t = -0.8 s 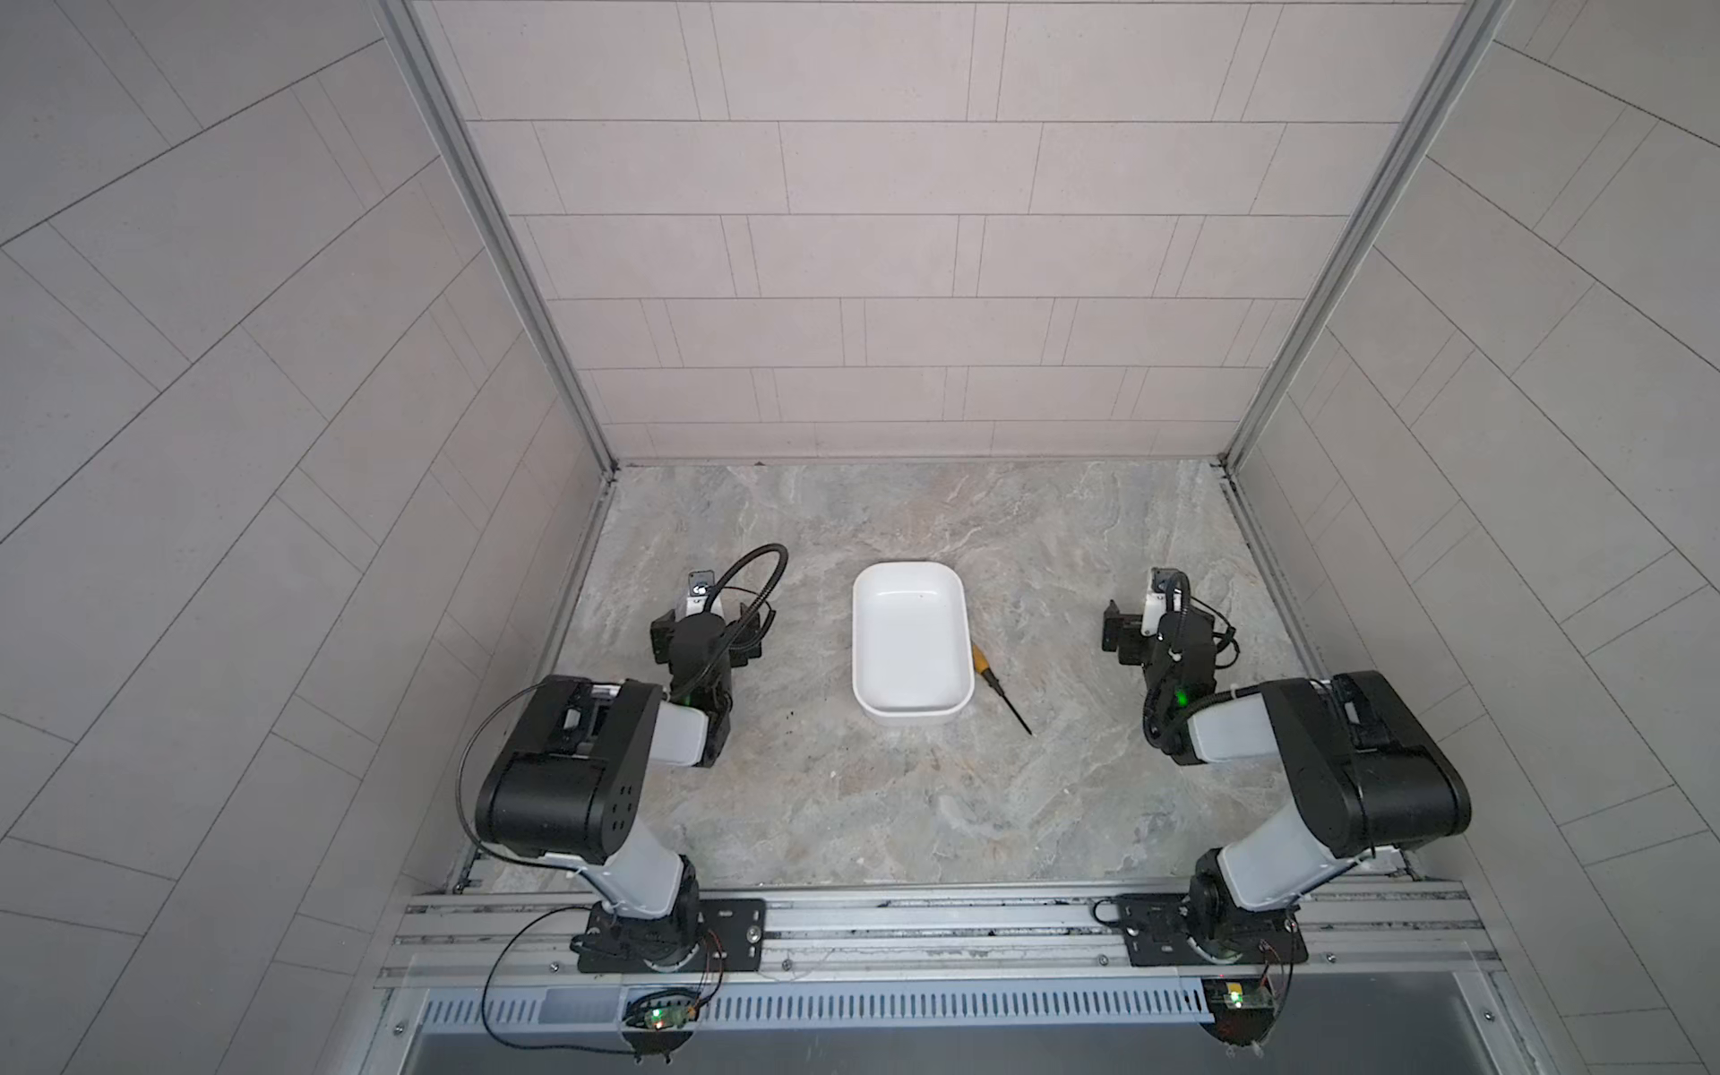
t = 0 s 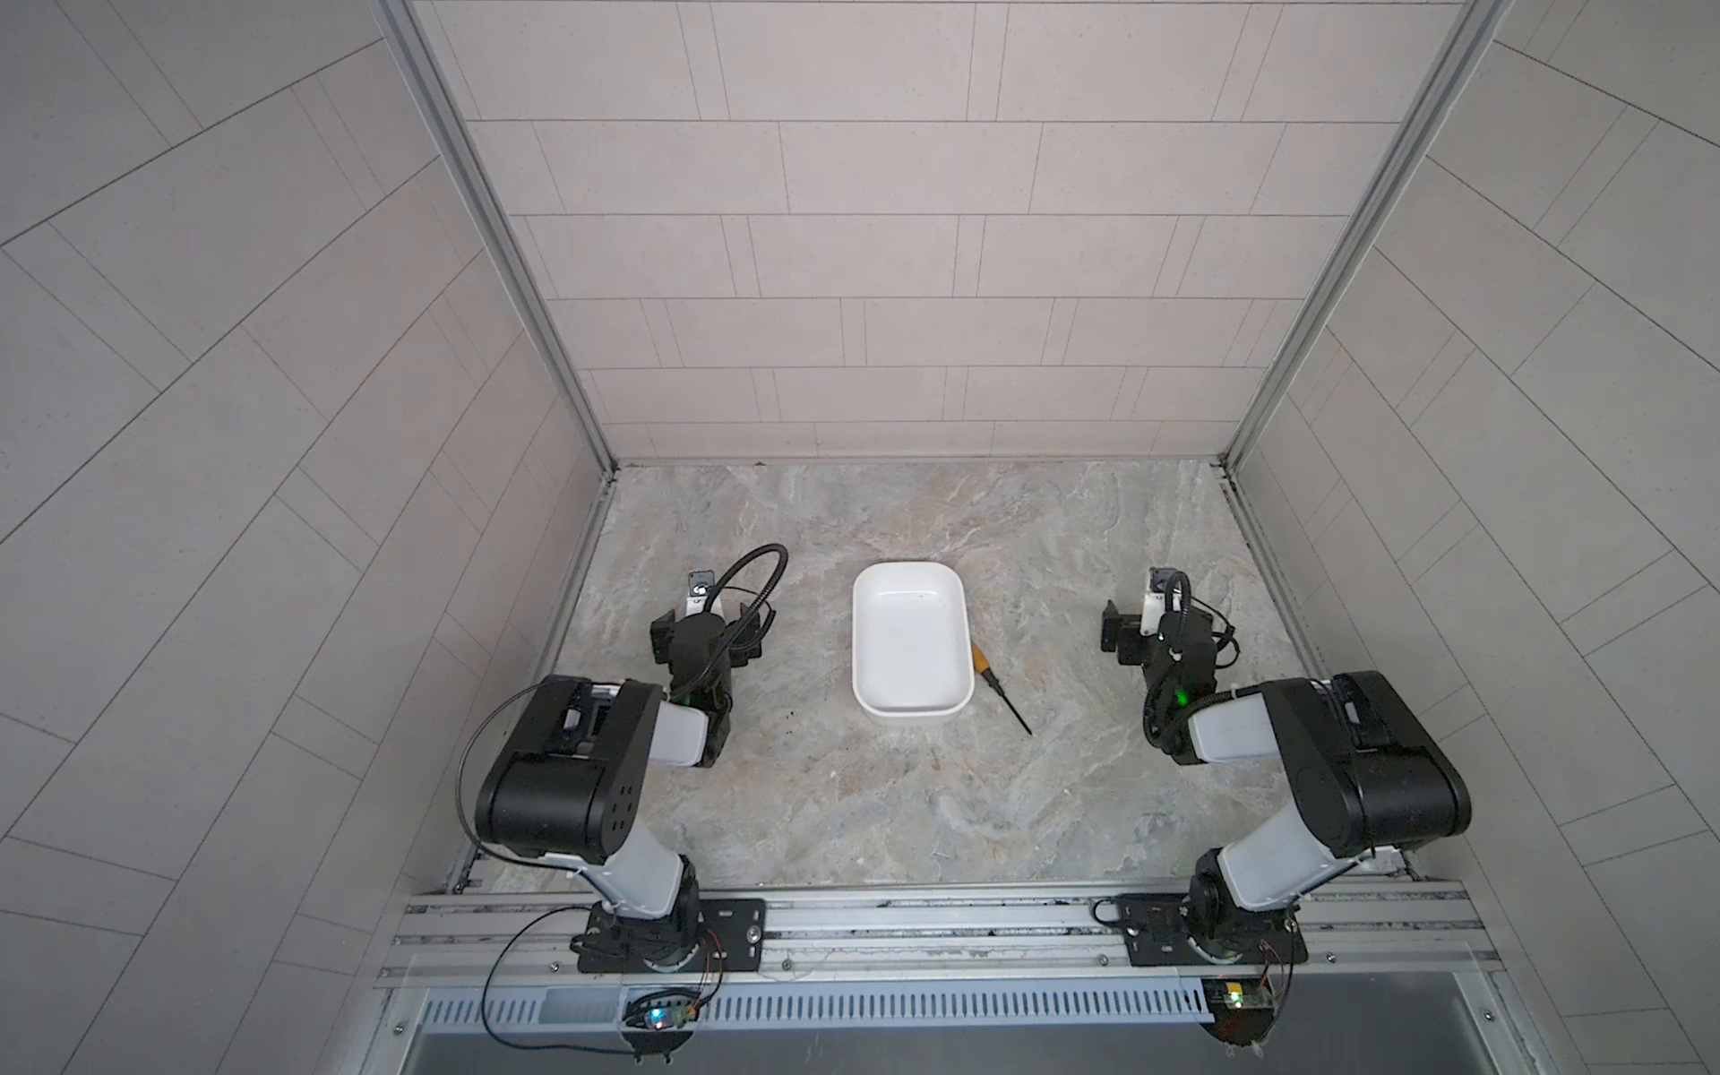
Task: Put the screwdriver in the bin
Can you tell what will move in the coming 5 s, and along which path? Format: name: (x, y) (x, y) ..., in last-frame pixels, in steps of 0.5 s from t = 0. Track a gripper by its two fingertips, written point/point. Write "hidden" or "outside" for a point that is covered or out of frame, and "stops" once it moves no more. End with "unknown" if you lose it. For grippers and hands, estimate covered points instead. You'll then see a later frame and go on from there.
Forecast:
orange-handled screwdriver: (997, 685) (997, 685) (997, 685) (997, 685) (997, 685) (997, 685) (1002, 679) (1001, 660) (989, 624) (938, 637) (903, 650)
left gripper: (669, 613)/(769, 607) (669, 613)/(769, 607) (661, 613)/(761, 605) (688, 626)/(765, 621) (715, 640)/(770, 637) (742, 653)/(774, 653) (747, 663)/(777, 663) stops
right gripper: (1110, 602)/(1196, 605) (1110, 602)/(1196, 605) (1110, 602)/(1196, 605) (1068, 627)/(1136, 624) (1026, 652)/(1076, 642) (984, 677)/(1016, 661) (992, 679)/(1014, 668) (993, 664)/(1009, 657) (984, 624)/(1000, 621) (931, 635)/(948, 631) (895, 642)/(914, 637)

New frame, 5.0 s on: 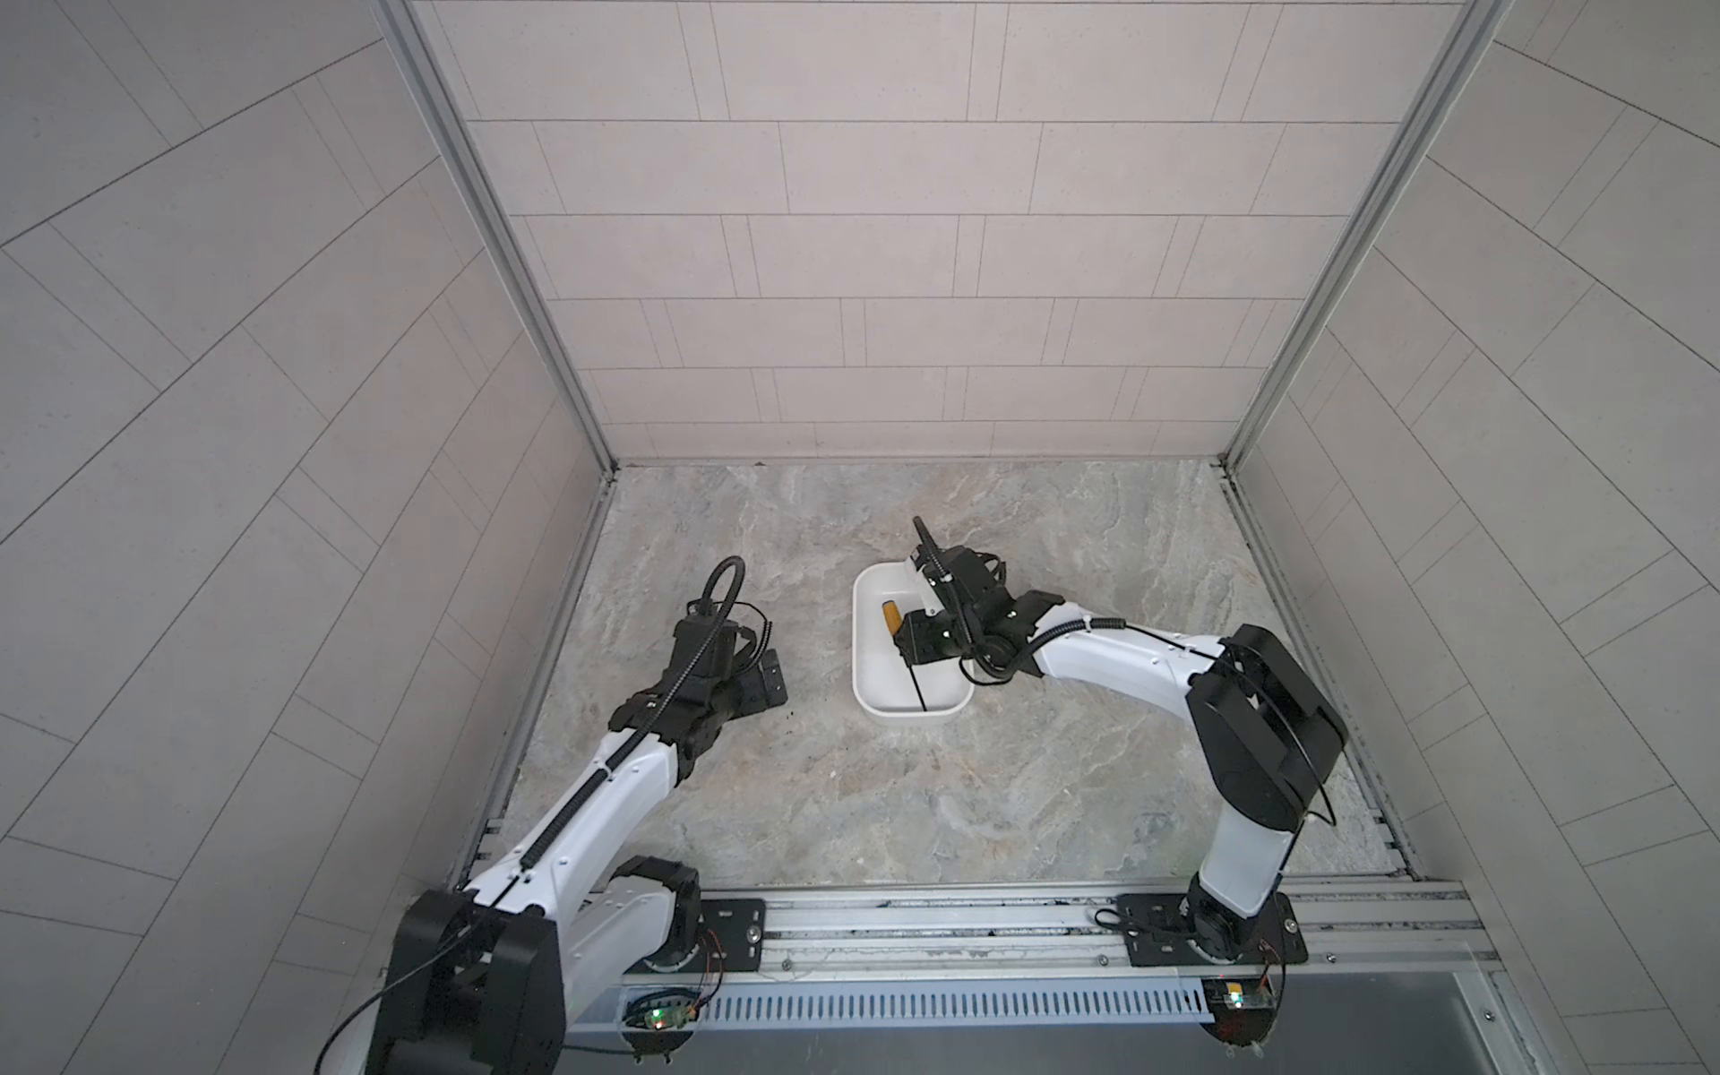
left gripper: (747, 666)/(777, 666) (747, 666)/(777, 666) (747, 666)/(777, 666) (747, 666)/(777, 666) (747, 666)/(777, 666) (747, 666)/(777, 666) (747, 666)/(777, 666) (745, 669)/(775, 669) (678, 574)/(748, 566) (641, 592)/(733, 568) (631, 627)/(732, 597)
right gripper: (895, 642)/(914, 637) (938, 604)/(974, 587) (999, 603)/(1052, 588) (1062, 604)/(1130, 593) (1110, 608)/(1186, 604) (1125, 610)/(1199, 613) (1121, 606)/(1199, 609) stops

